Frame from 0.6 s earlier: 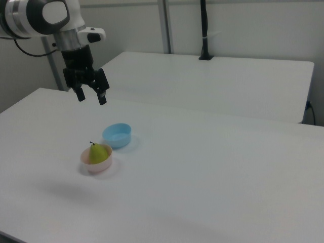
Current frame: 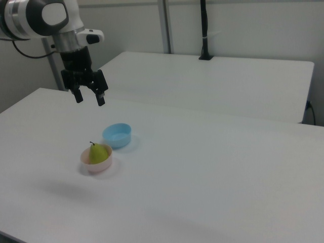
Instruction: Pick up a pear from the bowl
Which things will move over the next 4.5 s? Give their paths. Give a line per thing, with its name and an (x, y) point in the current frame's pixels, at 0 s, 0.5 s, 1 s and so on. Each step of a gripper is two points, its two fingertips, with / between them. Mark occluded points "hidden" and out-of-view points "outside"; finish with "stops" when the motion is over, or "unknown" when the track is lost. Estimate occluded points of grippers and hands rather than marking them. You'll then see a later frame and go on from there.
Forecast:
green pear: (98, 154) (98, 154) (98, 154) (98, 154) (98, 154) (97, 154) (98, 145) (107, 143) (129, 157) (151, 170)
gripper: (102, 105)/(82, 102) (86, 114)/(64, 113) (97, 133)/(76, 132) (103, 148)/(82, 147) (105, 154)/(88, 153) (104, 154)/(89, 154) (98, 143)/(82, 143) (119, 141)/(104, 140) (157, 163)/(142, 161) (166, 170)/(146, 168)

